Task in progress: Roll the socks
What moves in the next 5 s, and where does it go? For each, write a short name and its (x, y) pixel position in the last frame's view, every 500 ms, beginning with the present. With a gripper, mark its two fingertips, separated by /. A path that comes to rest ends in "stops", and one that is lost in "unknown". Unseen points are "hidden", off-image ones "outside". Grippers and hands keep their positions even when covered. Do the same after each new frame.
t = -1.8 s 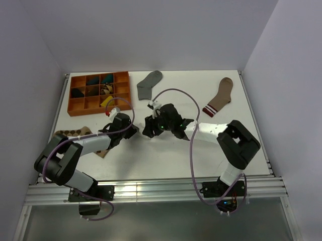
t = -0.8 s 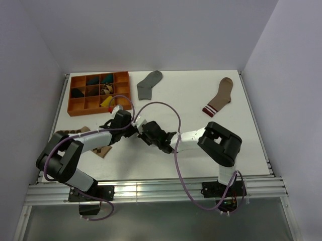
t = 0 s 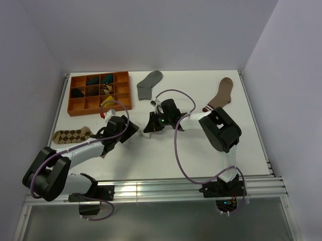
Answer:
white sock: (143, 132) (143, 133) (143, 133) (143, 134) (144, 134) (145, 133) (144, 133) (116, 110) (94, 98) (82, 100) (81, 105)
robot's left gripper: (130, 134)/(138, 127) (133, 134)/(139, 127) (134, 134)/(139, 127) (135, 134)/(141, 127) (137, 132)/(143, 125) (140, 129)/(145, 125) (141, 126)/(143, 125) (114, 105)/(115, 104) (88, 92)/(89, 91) (78, 95)/(79, 94) (77, 102)/(78, 101)
robot's right gripper: (145, 132)/(145, 132) (144, 133)/(145, 133) (144, 133)/(145, 133) (144, 133)/(145, 133) (145, 133)/(145, 133) (146, 131)/(146, 131) (153, 125)/(159, 127) (171, 111)/(179, 110) (173, 113)/(181, 112) (173, 115)/(180, 113) (172, 116)/(179, 115)

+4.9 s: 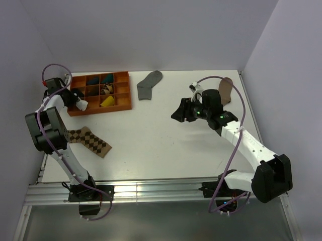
robot's left gripper: (77, 101)/(78, 100) (75, 104)/(76, 103) (74, 105)/(75, 104) (77, 107)/(78, 106) (76, 107)/(79, 104) (74, 109)/(79, 104) (70, 100)/(73, 97) (74, 106)/(76, 103) (65, 100)/(73, 90) (50, 91)/(64, 76) (76, 117)/(92, 106)
robot's right gripper: (172, 116)/(179, 115) (171, 116)/(178, 114) (171, 116)/(178, 115) (171, 116)/(178, 115) (171, 118)/(178, 116) (171, 118)/(178, 117) (171, 118)/(178, 117) (171, 120)/(178, 118) (171, 119)/(178, 118) (170, 101)/(180, 98) (163, 91)/(173, 90)

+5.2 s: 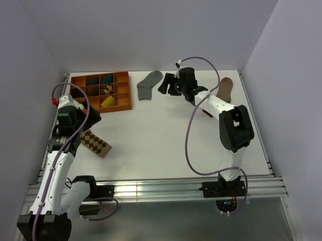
grey sock: (148, 84) (148, 84) (148, 84) (148, 84) (148, 84) (149, 88) (152, 104) (156, 120) stops
robot's right gripper: (158, 90)/(168, 91) (150, 93)/(157, 98) (148, 94)/(153, 99) (145, 94)/(150, 99) (148, 98)/(148, 98) (150, 101)/(150, 101) (159, 119)/(159, 119) (156, 135)/(159, 137) (156, 102)/(161, 103) (160, 109)/(165, 110) (168, 112)/(173, 113)

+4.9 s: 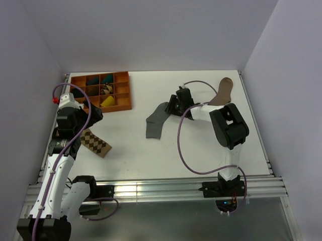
grey sock: (157, 119) (164, 123) (164, 123) (164, 124) (164, 124) (163, 124) (162, 124) (161, 125) stops
robot's left gripper: (85, 118)/(100, 110) (85, 117)/(100, 109) (87, 118)/(102, 110) (87, 118)/(103, 111) (88, 118)/(103, 111) (88, 118)/(103, 111) (99, 120)/(113, 112) (118, 129)/(130, 122) (123, 136)/(135, 128) (116, 129)/(128, 121) (114, 131)/(126, 122)
robot's right gripper: (166, 111)/(172, 112) (175, 116)/(181, 117) (153, 127)/(158, 124) (153, 141)/(156, 136) (152, 140)/(155, 136) (150, 139)/(152, 137) (149, 139)/(149, 139) (146, 139)/(146, 139) (146, 139)/(147, 139) (145, 144)/(148, 140) (149, 146)/(152, 141)

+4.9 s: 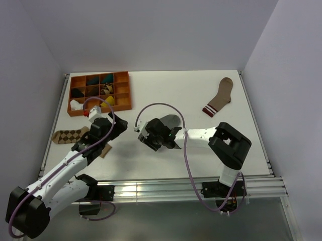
robot's left gripper: (114, 130)/(126, 122) (114, 131)/(125, 123) (114, 132)/(125, 124) (114, 133)/(125, 125) (117, 134)/(129, 127) (125, 136)/(136, 129) (136, 137)/(146, 130) (141, 135)/(146, 131) (142, 134)/(142, 134) stops
robot's right gripper: (149, 146)/(152, 140) (149, 147)/(151, 141) (146, 144)/(148, 139) (147, 141)/(147, 141) (148, 140)/(148, 140) (151, 138)/(151, 138) (150, 139)/(150, 139) (150, 139)/(150, 139) (149, 139)/(151, 138) (146, 141)/(149, 138) (145, 144)/(148, 140)

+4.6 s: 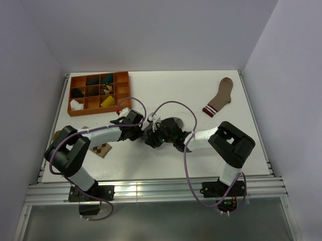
robot's right gripper: (145, 142)/(148, 138) (144, 143)/(147, 140) (146, 140)/(146, 140) (151, 141)/(151, 141) (151, 142)/(151, 142) (152, 142)/(152, 142) (152, 142)/(152, 142) (151, 142)/(151, 142) (151, 142)/(151, 142) (151, 141)/(151, 141) (151, 137)/(154, 135)

